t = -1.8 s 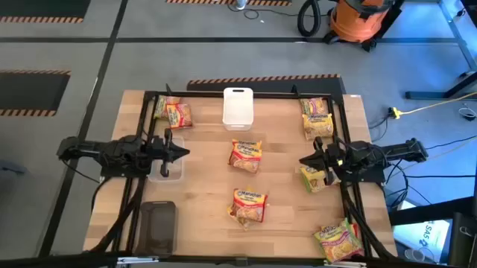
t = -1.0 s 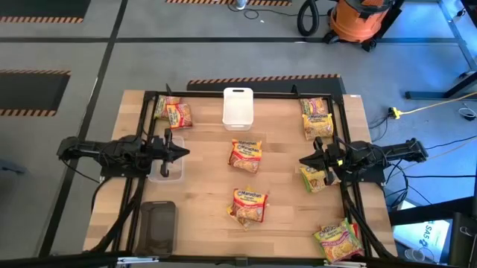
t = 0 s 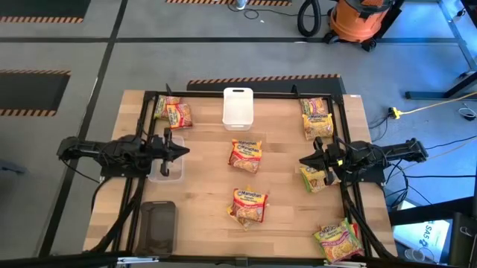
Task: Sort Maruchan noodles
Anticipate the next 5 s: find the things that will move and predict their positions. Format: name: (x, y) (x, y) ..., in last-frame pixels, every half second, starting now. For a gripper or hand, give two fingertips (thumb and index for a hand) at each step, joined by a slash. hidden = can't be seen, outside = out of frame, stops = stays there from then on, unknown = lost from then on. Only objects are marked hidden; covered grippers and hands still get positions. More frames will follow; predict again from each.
red Maruchan noodle packet: (245, 156) (245, 156) (245, 156) (245, 156) (245, 156) (245, 156) (246, 157) (246, 149) (246, 134) (245, 118) (240, 97)
robot's left gripper: (190, 151)/(190, 151) (183, 139)/(183, 139) (201, 134)/(201, 135) (225, 149)/(225, 150) (228, 155)/(228, 155) (229, 154)/(230, 154) (233, 157)/(233, 158) (238, 158)/(238, 158) (236, 159)/(236, 159) (226, 153)/(226, 154) (222, 157)/(222, 158)
robot's right gripper: (300, 162)/(300, 162) (302, 152)/(302, 152) (292, 137)/(292, 137) (278, 148)/(278, 146) (268, 156)/(272, 151) (259, 161)/(264, 157) (249, 161)/(254, 157) (244, 163)/(248, 157) (247, 162)/(247, 160) (248, 132)/(249, 128) (239, 89)/(240, 86)

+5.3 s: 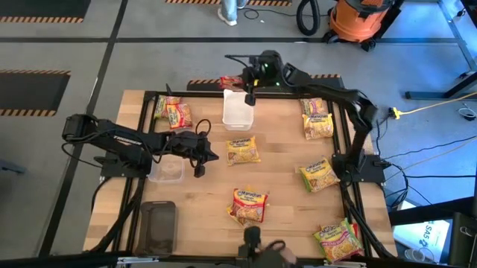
red Maruchan noodle packet: (234, 83) (236, 88) (236, 95) stops
robot's left gripper: (219, 159)/(219, 159) (219, 156)/(219, 157) (221, 154)/(221, 155) (221, 154)/(221, 155) (221, 154)/(221, 155) (221, 154)/(221, 155) (221, 155)/(221, 155) (225, 177)/(225, 178) (227, 208)/(227, 209) stops
robot's right gripper: (234, 84)/(234, 80) (234, 92)/(234, 88) (235, 95)/(235, 92) (236, 97)/(236, 93) (236, 98)/(238, 90) (237, 91)/(239, 83) (252, 107)/(253, 98) (262, 174)/(260, 165) (274, 207)/(274, 198) (275, 215)/(277, 206) (266, 216)/(271, 208)

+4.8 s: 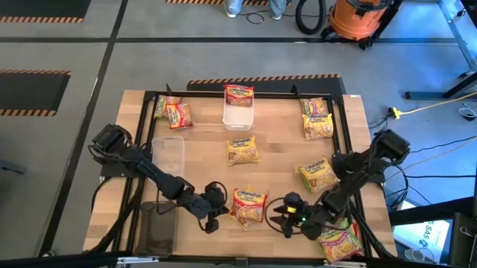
red Maruchan noodle packet: (249, 205) (249, 205) (249, 204) (248, 202) (248, 202) (247, 201) (248, 170) (247, 142) (244, 135) (239, 131) (237, 129)
robot's left gripper: (229, 211)/(229, 212) (232, 207)/(232, 208) (237, 208)/(237, 209) (239, 209)/(239, 209) (240, 207)/(240, 208) (233, 204)/(233, 205) (227, 178)/(227, 179) (230, 147)/(230, 152) (236, 132)/(238, 142) stops
robot's right gripper: (270, 218)/(273, 211) (259, 213)/(266, 204) (254, 209)/(260, 200) (250, 204)/(254, 196) (250, 205)/(253, 198) (253, 201)/(254, 196) (255, 170)/(256, 165) (257, 143)/(258, 138) (255, 135)/(256, 130) (245, 134)/(245, 129) (242, 133)/(243, 128)

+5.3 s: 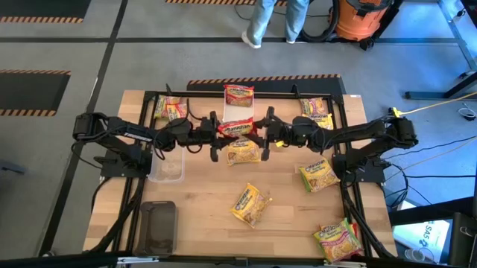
red Maruchan noodle packet: (236, 128) (237, 134) (237, 138) (236, 139) (236, 139) (236, 128) (238, 110) (239, 96) (238, 99) stops
operator's hand: outside outside outside outside outside outside outside (269, 261)/(268, 249) (266, 255)/(264, 243) (265, 252)/(264, 240) (265, 251)/(267, 239)
robot's left gripper: (238, 130)/(238, 137) (234, 136)/(235, 142) (231, 137)/(232, 143) (231, 139)/(232, 144) (231, 138)/(232, 144) (229, 135)/(231, 144) (216, 133)/(218, 142) stops
robot's right gripper: (242, 134)/(243, 126) (254, 138)/(257, 124) (243, 139)/(245, 124) (234, 146)/(234, 133) (232, 145)/(231, 137) (234, 141)/(233, 137) (240, 102)/(241, 98) (237, 97)/(238, 94) (237, 104)/(238, 100) (237, 105)/(238, 97) (236, 97)/(239, 90)

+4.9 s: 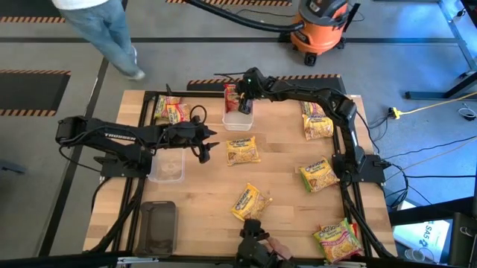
green and pink noodle packet: (338, 241) (338, 241) (338, 241) (338, 241) (338, 241) (338, 241) (338, 241) (337, 241) (328, 233) (317, 218) (313, 216)
robot's left gripper: (217, 134)/(220, 143) (217, 134)/(220, 143) (218, 136)/(220, 145) (228, 150)/(230, 159) (237, 170)/(238, 179) (240, 190)/(240, 200) (238, 195)/(239, 205) stops
robot's right gripper: (237, 98)/(239, 90) (237, 95)/(239, 87) (251, 108)/(252, 99) (282, 145)/(284, 137) (294, 170)/(296, 162) (305, 212)/(306, 204) (328, 252)/(331, 245) (335, 259)/(335, 258) (306, 224)/(306, 223) (309, 220)/(310, 219) (300, 205)/(300, 204)

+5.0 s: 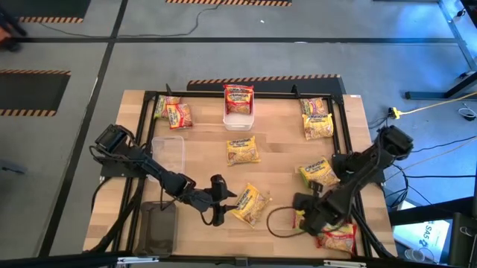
red Maruchan noodle packet: (337, 236) (337, 236) (337, 236) (337, 236) (337, 237) (331, 241) (298, 231) (286, 224) stops
green and pink noodle packet: (313, 216) (311, 215) (303, 204) (293, 191) stops
robot's left gripper: (237, 197)/(238, 207) (237, 197)/(238, 207) (237, 196)/(238, 206) (237, 196)/(238, 206) (237, 196)/(238, 206) (237, 199)/(238, 208) (234, 207)/(235, 216) (248, 222)/(248, 233) (266, 223)/(267, 234) (267, 216)/(268, 226) (267, 219)/(267, 229)
robot's right gripper: (301, 206)/(301, 205) (301, 214)/(301, 213) (303, 208)/(303, 207) (301, 208)/(301, 207) (333, 229)/(333, 228) (320, 236)/(320, 235) (287, 227)/(287, 226) (284, 229)/(284, 229) (306, 238)/(308, 234) (292, 239)/(301, 230) (282, 232)/(290, 225)

